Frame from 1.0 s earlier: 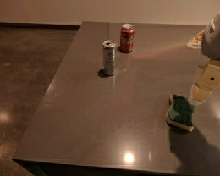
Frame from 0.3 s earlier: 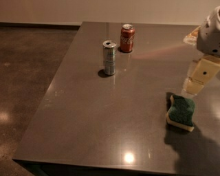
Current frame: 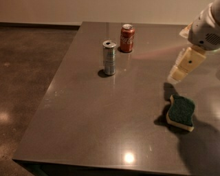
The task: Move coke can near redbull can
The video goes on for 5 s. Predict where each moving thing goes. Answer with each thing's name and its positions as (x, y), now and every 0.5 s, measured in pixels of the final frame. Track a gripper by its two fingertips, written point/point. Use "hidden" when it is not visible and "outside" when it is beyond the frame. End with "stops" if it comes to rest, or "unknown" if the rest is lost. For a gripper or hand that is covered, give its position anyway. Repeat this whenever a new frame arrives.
robot gripper: (172, 81)/(181, 34) (161, 68)/(178, 30) (152, 59)/(173, 26) (141, 53)/(164, 24) (133, 47)/(157, 23) (130, 45)/(153, 22) (126, 43)/(149, 22) (123, 43)/(144, 23) (118, 43)/(139, 25) (120, 42)/(136, 28) (122, 40)/(134, 31)

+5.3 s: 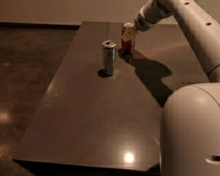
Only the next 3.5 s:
red coke can: (129, 37) (130, 40) (132, 46) (128, 56) (125, 60) (123, 63) stops
robot gripper: (123, 39)/(132, 33) (125, 43)/(133, 36) (128, 49)/(136, 41) (125, 59)/(131, 50) (122, 64)/(129, 55) (121, 67)/(127, 58) (120, 68)/(126, 58) (118, 72)/(128, 53)

